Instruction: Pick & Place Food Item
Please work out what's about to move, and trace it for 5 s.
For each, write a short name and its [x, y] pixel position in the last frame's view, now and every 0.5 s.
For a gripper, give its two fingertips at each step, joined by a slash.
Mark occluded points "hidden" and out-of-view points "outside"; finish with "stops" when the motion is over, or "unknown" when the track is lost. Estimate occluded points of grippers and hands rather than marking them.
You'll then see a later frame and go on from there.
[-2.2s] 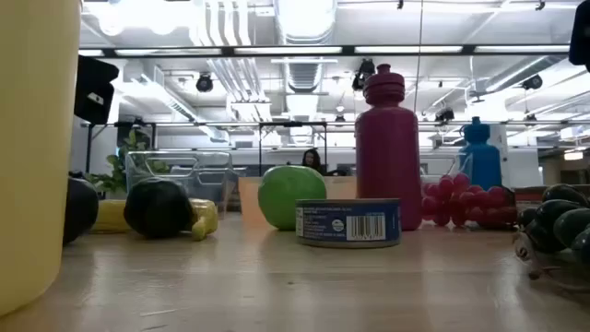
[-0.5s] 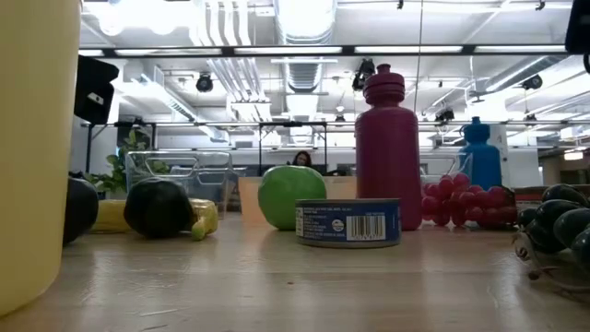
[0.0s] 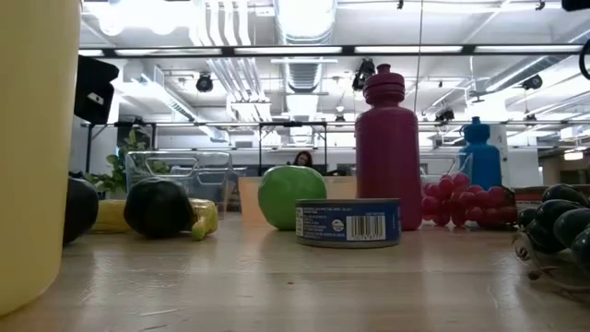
robot's right gripper: outside outside outside outside outside [486, 13]/[486, 13] [488, 16]/[488, 16] [484, 14]/[484, 14] [481, 9]/[485, 14] outside outside

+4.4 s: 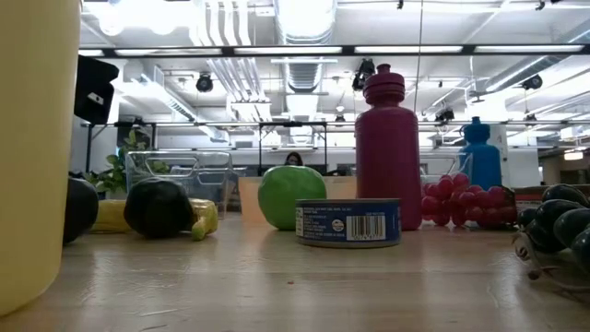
blue water bottle: [479, 172] [479, 172] [479, 172] [479, 172] [479, 172] [480, 172] [480, 172] [478, 172] [476, 172] [476, 164] [468, 139]
robot's right gripper: outside outside [406, 13]/[411, 21] [441, 54]/[449, 56] [457, 74]/[469, 73] [468, 106]/[478, 104] [471, 117]/[481, 114] [468, 125]/[477, 123] [467, 125]/[471, 124] [468, 119]/[472, 118] [464, 94]/[467, 93]

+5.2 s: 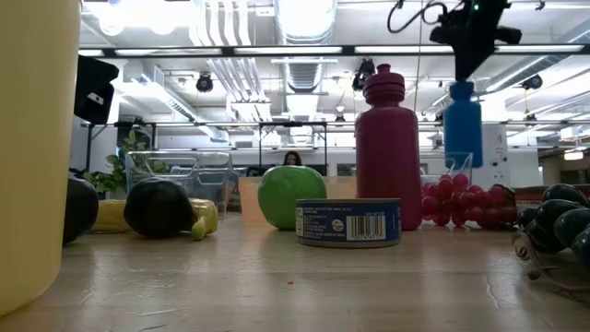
blue water bottle: [463, 125] [443, 118] [419, 117] [407, 118] hidden hidden hidden hidden hidden hidden hidden
robot's right gripper: [457, 80]/[461, 79] [437, 74]/[440, 74] [416, 72]/[419, 73] [390, 91]/[392, 92] [375, 104]/[377, 104] [369, 118]/[371, 118] [368, 125]/[370, 126] [367, 126]/[372, 127] [373, 93]/[379, 96] [398, 19]/[399, 24] outside

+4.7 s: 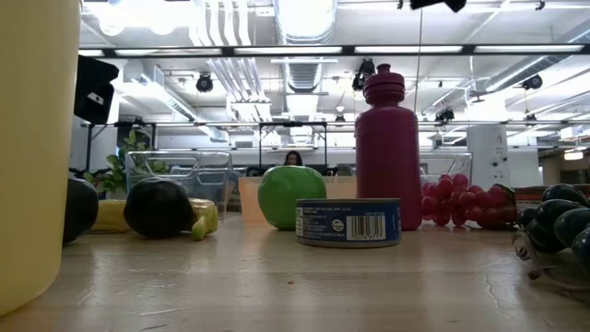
robot's left gripper: [115, 73]/[114, 72] [116, 73]/[114, 72] [116, 71]/[115, 70] [115, 1]/[114, 0] outside [153, 45]/[153, 44] [160, 67]/[159, 67] [165, 81]/[165, 80] [164, 79]/[164, 79] [174, 80]/[172, 75] [163, 141]/[155, 142]
robot's right gripper: [412, 5]/[412, 8] outside outside [418, 3]/[418, 3] [410, 13]/[410, 13] [411, 29]/[411, 29] [409, 25]/[409, 25] [411, 19]/[411, 19] stops

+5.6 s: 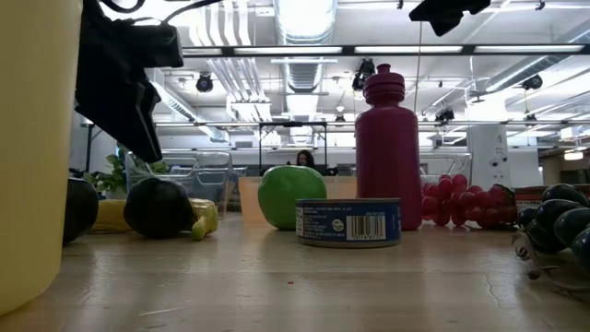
yellow banana: [150, 217] [150, 217] [150, 217] [150, 217] [150, 217] [152, 213] [167, 176] [192, 114] [200, 128] [199, 148] [193, 160]
robot's left gripper: [157, 158]/[151, 159] [155, 158]/[153, 158] [157, 160]/[152, 161] [140, 185]/[130, 190] [135, 207]/[125, 211] [123, 216]/[118, 218] [149, 182]/[147, 182] [188, 105]/[190, 104] [190, 124]/[195, 124] [175, 153]/[180, 154] [168, 161]/[174, 162]

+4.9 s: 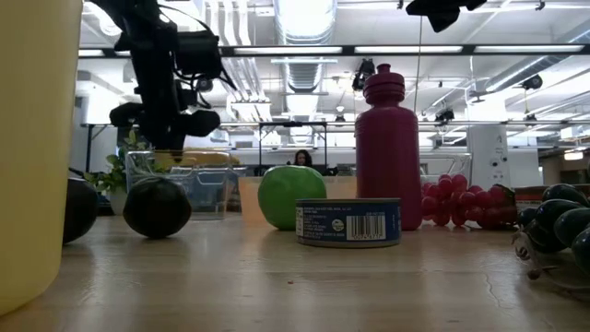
yellow banana: [194, 160] [189, 163] [188, 184] [187, 206] stops
robot's left gripper: [170, 159]/[176, 160] [168, 162]/[181, 164] [169, 159]/[186, 161] [202, 103]/[212, 101] [212, 38]/[215, 35] [206, 32]/[208, 29] [213, 26]/[216, 23] stops
robot's right gripper: [408, 12]/[408, 12] [408, 12]/[408, 12] [408, 12]/[408, 12] [410, 10]/[410, 10] [412, 10]/[412, 10] [415, 12]/[415, 12] [421, 3]/[421, 3] [442, 13]/[442, 13] [448, 43]/[448, 43] [446, 112]/[446, 112] [428, 169]/[427, 169]

